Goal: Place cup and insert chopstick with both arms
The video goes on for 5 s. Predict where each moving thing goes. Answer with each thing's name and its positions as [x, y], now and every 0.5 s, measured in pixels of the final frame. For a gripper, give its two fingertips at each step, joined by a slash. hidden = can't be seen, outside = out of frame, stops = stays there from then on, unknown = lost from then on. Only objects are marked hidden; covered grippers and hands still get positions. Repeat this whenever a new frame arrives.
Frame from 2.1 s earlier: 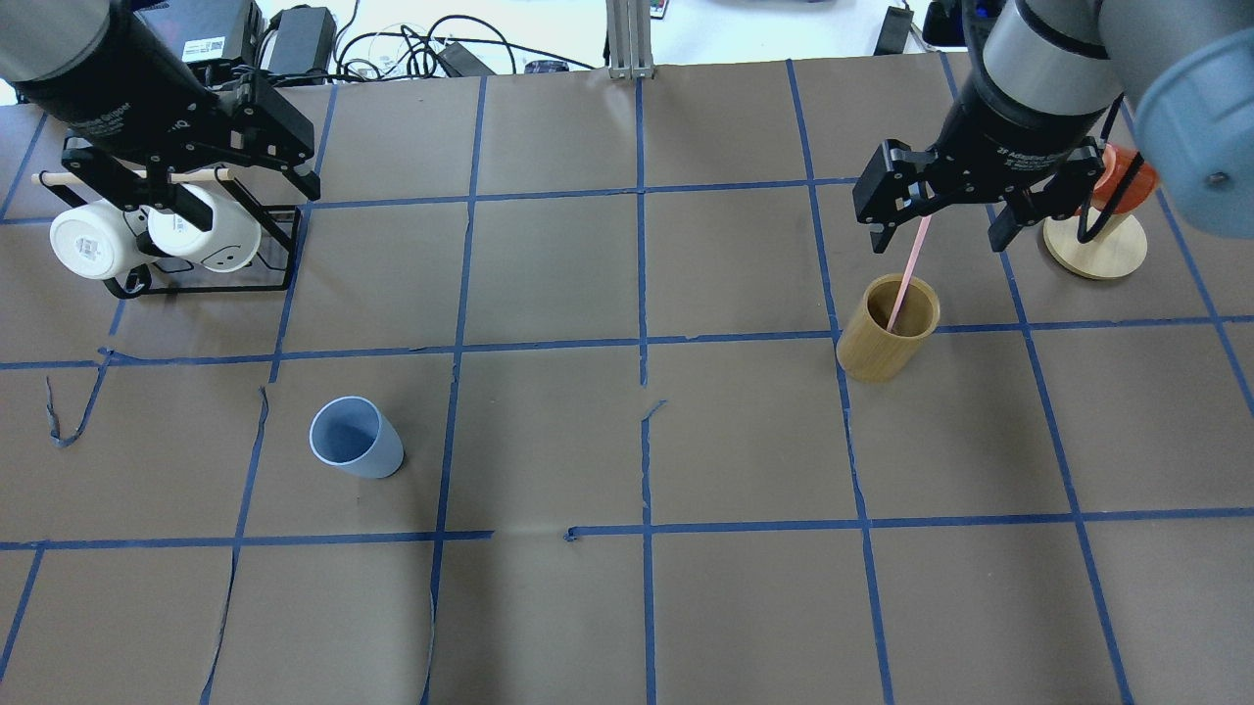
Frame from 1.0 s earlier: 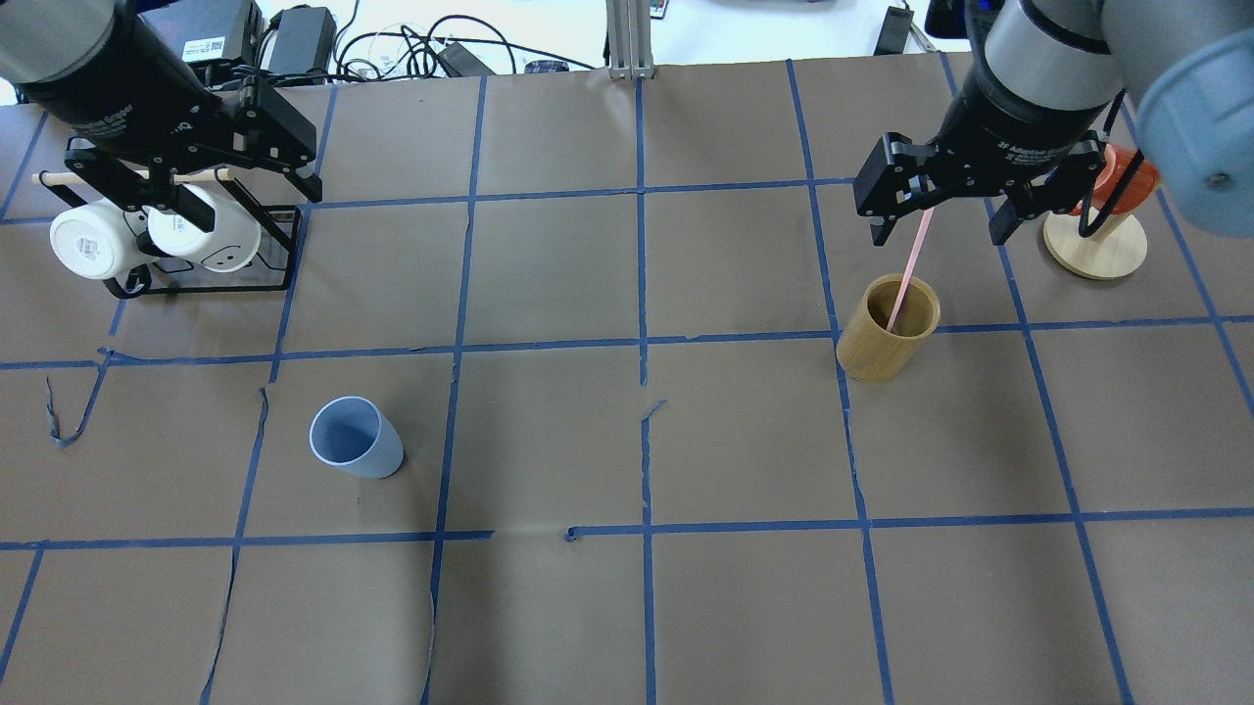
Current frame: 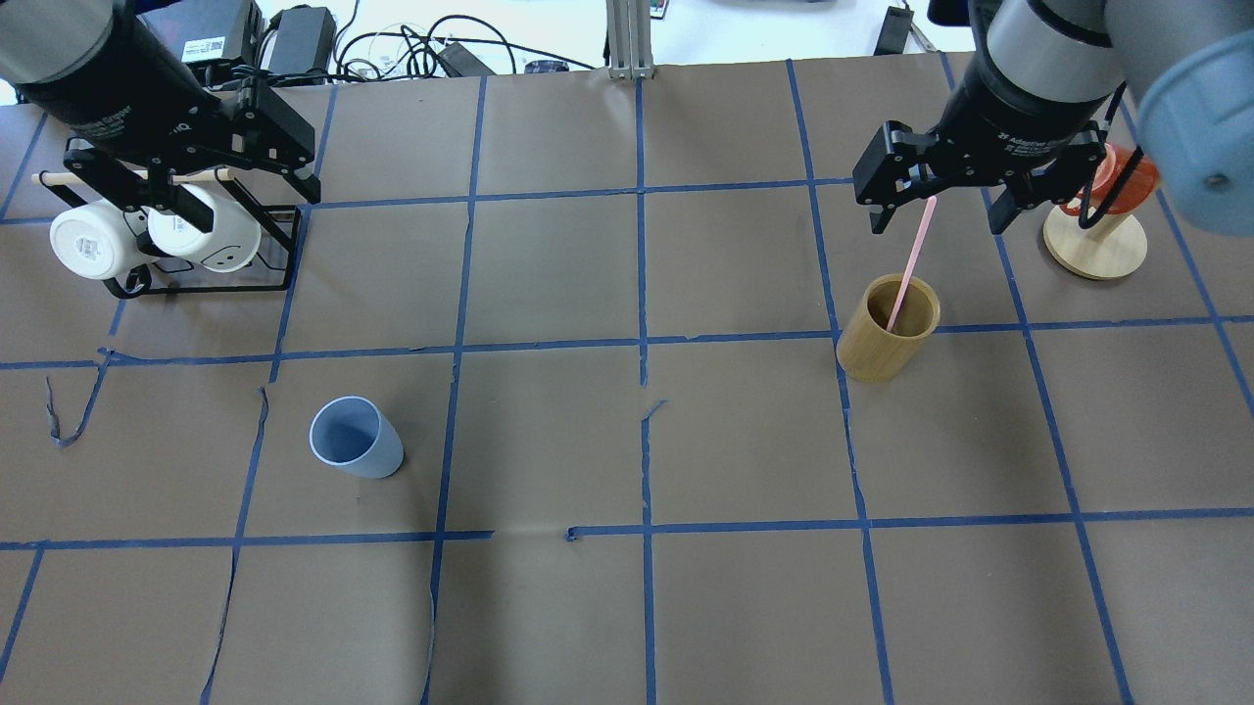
light blue cup: [357, 437] [357, 437] [357, 437] [357, 437] [357, 437] [357, 439] [373, 422] [459, 346] [572, 271] [621, 273] [640, 279]
pink chopstick: [907, 274] [907, 274] [907, 274] [907, 274] [907, 274] [903, 282] [901, 281] [904, 275] [913, 266] [932, 220] [911, 182]
robot's left gripper: [216, 224]/[315, 196] [231, 241]/[327, 215] [278, 296]/[362, 281] [327, 389]/[404, 379] [345, 424]/[418, 415] [378, 437]/[401, 434] [391, 415]/[396, 414] [483, 316]/[487, 314] [598, 240]/[602, 237] [652, 247]/[655, 244] [656, 261]/[660, 258]
robot's right gripper: [880, 223]/[989, 224] [895, 220]/[1003, 223] [916, 196]/[1016, 205] [891, 201]/[978, 209] [887, 217]/[958, 223] [905, 226]/[937, 229] [917, 225]/[925, 226] [922, 209]/[929, 210] [935, 193]/[943, 194] [960, 146]/[969, 146] [965, 87]/[974, 87]

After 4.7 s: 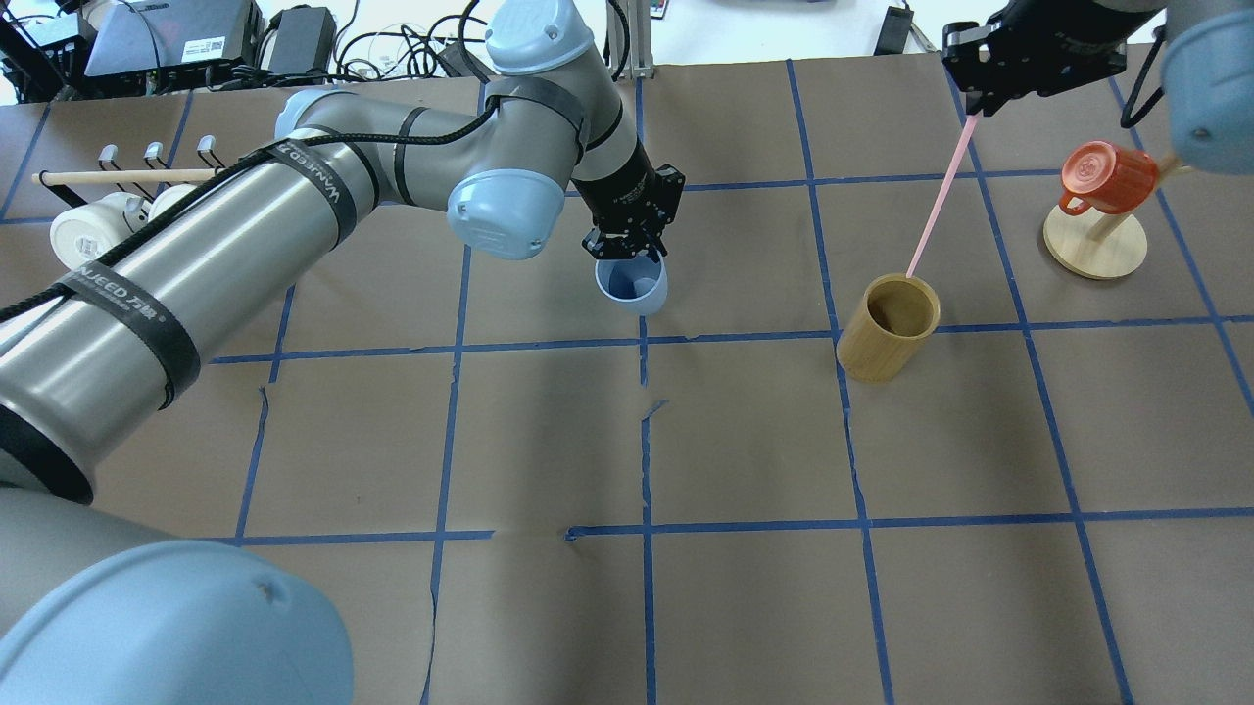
pink chopstick: [944, 190] [882, 175] [822, 164] [751, 171] [697, 187] [696, 211] [694, 235] [694, 251] stops
robot's left gripper: [656, 254]/[659, 251] [651, 268]/[665, 255] [595, 242]/[652, 193] [462, 197]/[536, 151] [322, 227]/[425, 197] [264, 227]/[370, 210] [238, 240]/[344, 224] [218, 239]/[324, 220] [205, 239]/[311, 218] [210, 257]/[316, 231] [209, 263]/[316, 236]
robot's right gripper: [973, 108]/[982, 108] [924, 78]/[933, 79] [846, 82]/[856, 82] [761, 85]/[770, 85] [694, 121]/[702, 121] [678, 145]/[686, 145] [663, 149]/[707, 152] [683, 156]/[777, 160] [799, 221]/[901, 219] [872, 246]/[980, 242] [897, 249]/[1008, 249]

